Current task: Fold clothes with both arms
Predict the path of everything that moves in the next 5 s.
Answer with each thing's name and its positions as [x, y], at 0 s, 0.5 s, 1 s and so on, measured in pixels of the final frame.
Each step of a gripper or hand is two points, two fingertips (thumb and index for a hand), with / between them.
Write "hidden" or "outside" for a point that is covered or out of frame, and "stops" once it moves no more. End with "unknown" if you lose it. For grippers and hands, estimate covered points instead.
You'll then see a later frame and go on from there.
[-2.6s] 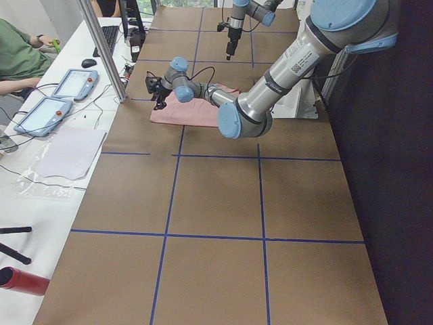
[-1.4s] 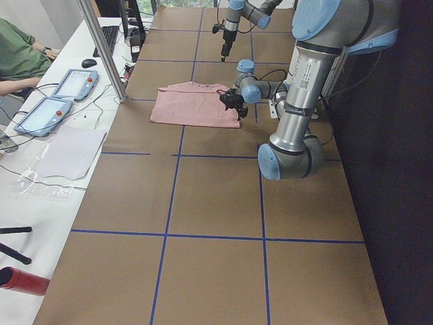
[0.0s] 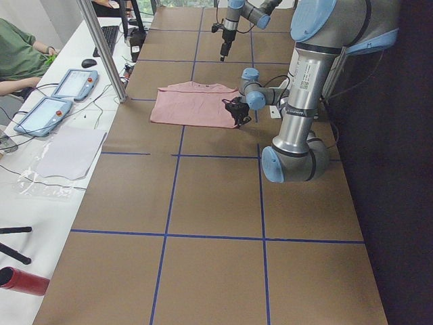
human hand on the right: [54, 51]/[53, 56] [53, 51]/[52, 57] [53, 52]/[52, 57] [52, 51]/[51, 57] [51, 50]/[50, 56] [50, 49]/[48, 55] [49, 49]/[45, 55] [46, 48]/[41, 54] [35, 42]/[31, 47] [32, 39]/[29, 44] [53, 49]/[55, 53]
robot's left gripper: [239, 128]/[235, 125] [238, 122]/[237, 122] [237, 117]/[237, 117] stops
robot's right gripper: [221, 61]/[225, 57] [221, 63]/[225, 58] [220, 76]/[226, 70] [227, 86]/[233, 80] [230, 89]/[237, 83] [231, 91]/[237, 84] [231, 92]/[237, 85] [231, 93]/[236, 86] [232, 92]/[235, 89] [233, 91]/[233, 90] [233, 88]/[233, 88]

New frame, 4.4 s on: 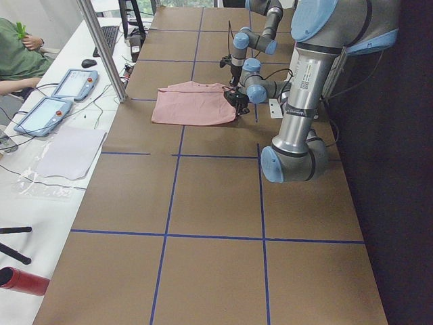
pink shirt: [195, 104] [195, 104] [202, 103] [209, 104] [213, 105] [209, 107] [204, 109] [201, 107] [198, 106] stops
human hand on the right: [26, 37]/[23, 42] [48, 46]/[48, 50] [54, 49]/[53, 54] [52, 50]/[50, 56] [52, 52]/[51, 57] [52, 52]/[50, 57] [52, 52]/[50, 58] [51, 50]/[49, 56] stops
robot's left gripper: [237, 117]/[237, 116] [237, 116]/[237, 116] [243, 110]/[243, 109] [261, 104]/[261, 104] [252, 103]/[252, 103] [227, 112]/[227, 112] [198, 115]/[198, 115] [167, 131]/[164, 124] [162, 132]/[158, 118] [153, 146]/[154, 129] [141, 191]/[152, 173]
robot's right gripper: [233, 91]/[233, 90] [233, 89]/[233, 89] [236, 86]/[237, 85] [248, 82]/[248, 82] [239, 79]/[239, 79] [217, 83]/[217, 82] [197, 84]/[197, 84] [172, 85]/[174, 83] [161, 71]/[167, 65] [171, 44]/[174, 36] [192, 16]/[191, 9]

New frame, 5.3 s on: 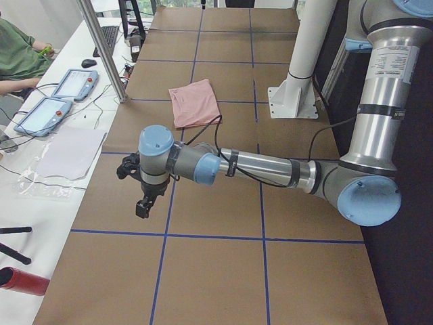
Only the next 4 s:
human hand on the left: [41, 79]/[39, 86] [41, 79]/[39, 86] [41, 79]/[39, 86] [41, 79]/[39, 86] [41, 79]/[39, 86] [41, 79]/[39, 86] [42, 78]/[39, 85] [42, 74]/[41, 80] [41, 65]/[45, 69]
human hand on the right: [51, 49]/[49, 55] [51, 49]/[49, 55] [49, 49]/[46, 54] [47, 48]/[42, 52] [45, 48]/[40, 52] [47, 51]/[42, 56] [46, 53]/[47, 59] [44, 56]/[48, 61] [41, 58]/[45, 62]
robot's left gripper: [147, 217]/[161, 197] [159, 238]/[172, 216] [168, 246]/[180, 223] [171, 240]/[182, 217] [175, 238]/[185, 215] [175, 238]/[185, 215] [177, 239]/[184, 215] [179, 236]/[182, 212] [179, 235]/[182, 211]

